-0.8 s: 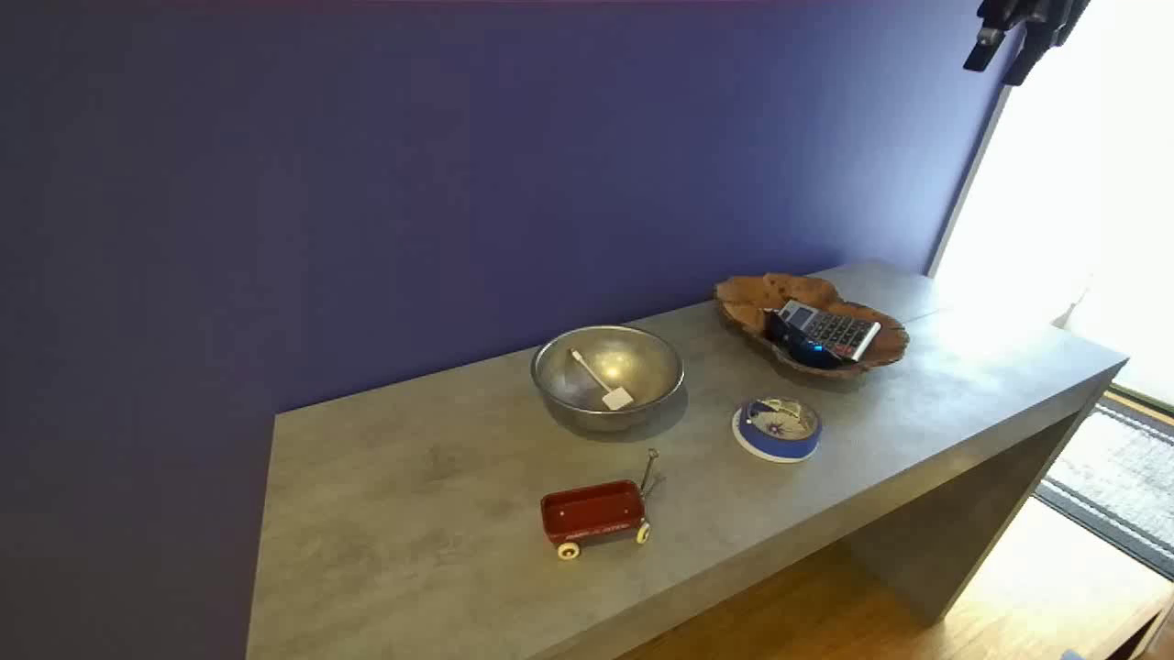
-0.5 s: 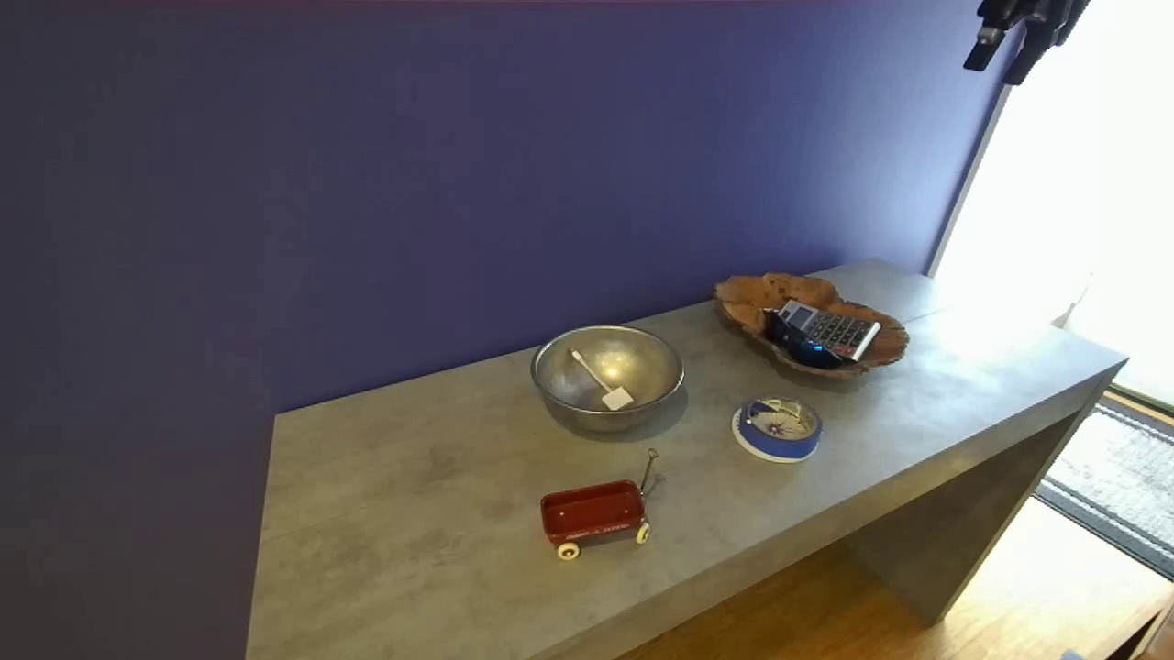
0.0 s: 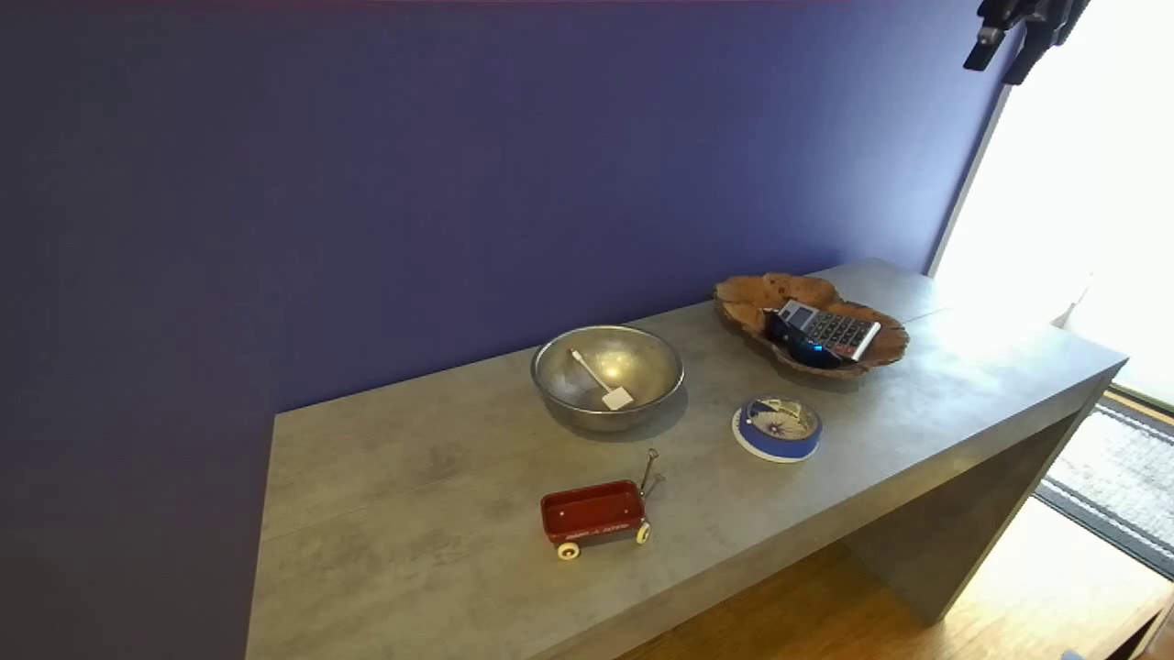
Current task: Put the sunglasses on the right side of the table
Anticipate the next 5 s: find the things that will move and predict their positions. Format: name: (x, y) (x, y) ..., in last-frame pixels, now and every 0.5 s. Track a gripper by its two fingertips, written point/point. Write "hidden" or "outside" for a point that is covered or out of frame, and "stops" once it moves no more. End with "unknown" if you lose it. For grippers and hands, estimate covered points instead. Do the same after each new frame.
gripper: (1010, 84)/(974, 72) (1010, 84)/(974, 72) (1010, 84)/(974, 72) (1010, 84)/(974, 72) (1003, 94)/(966, 83) (922, 203)/(878, 205) (906, 290)/(862, 300) (850, 286)/(811, 293) (826, 329)/(794, 337) (793, 341)/(778, 345) (782, 335)/(779, 336)

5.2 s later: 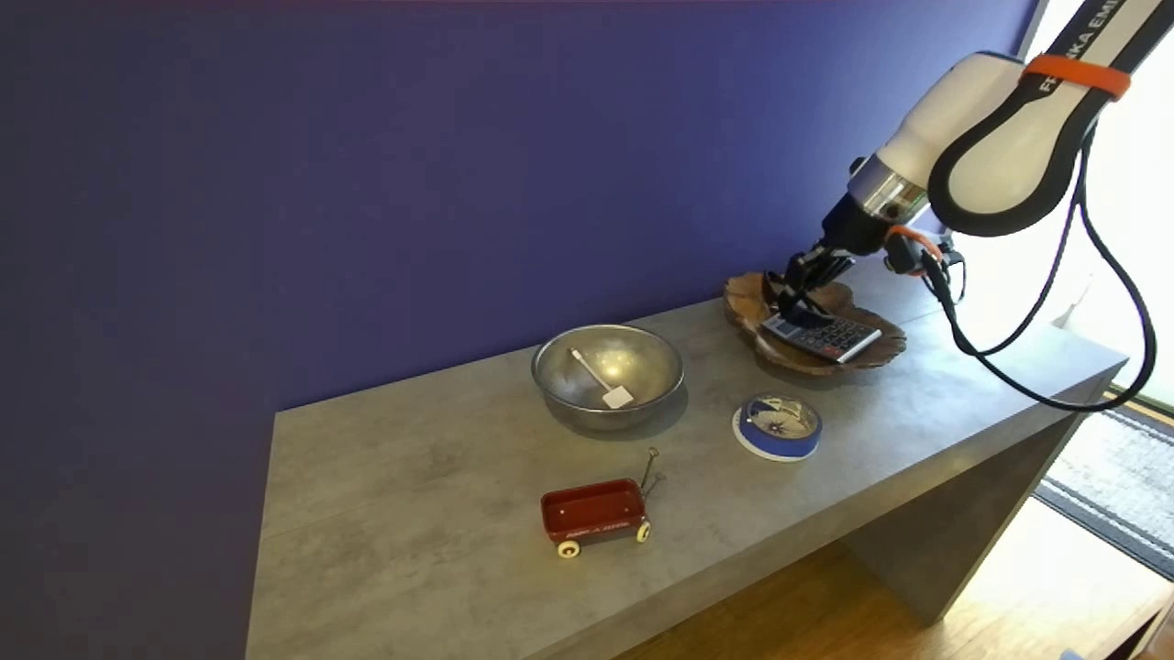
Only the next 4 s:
dark sunglasses: (796, 302) (841, 246) (888, 246) (893, 247) (899, 249) (901, 245) (899, 259) (886, 275) (888, 277)
gripper: (784, 308)/(780, 309) (826, 246)/(822, 246) (874, 246)/(870, 245) (890, 250)/(886, 249) (895, 254)/(891, 252) (895, 243)/(891, 240) (892, 257)/(889, 254) (900, 265)/(881, 253) (936, 232)/(895, 213)

